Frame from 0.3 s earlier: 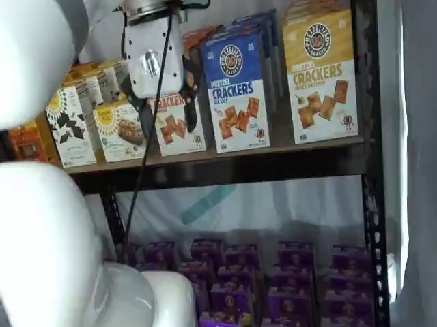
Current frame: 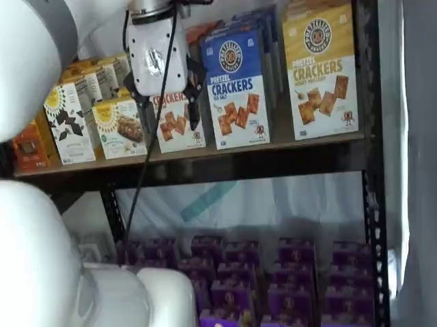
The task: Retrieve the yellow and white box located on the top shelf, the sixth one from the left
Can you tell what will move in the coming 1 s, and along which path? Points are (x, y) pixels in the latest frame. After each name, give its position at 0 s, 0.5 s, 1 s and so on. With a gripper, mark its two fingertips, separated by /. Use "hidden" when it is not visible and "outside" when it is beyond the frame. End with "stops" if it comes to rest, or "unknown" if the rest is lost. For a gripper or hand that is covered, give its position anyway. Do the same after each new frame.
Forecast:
robot gripper: (151, 136)/(193, 130) (158, 142)/(201, 136) (182, 134)/(225, 126)

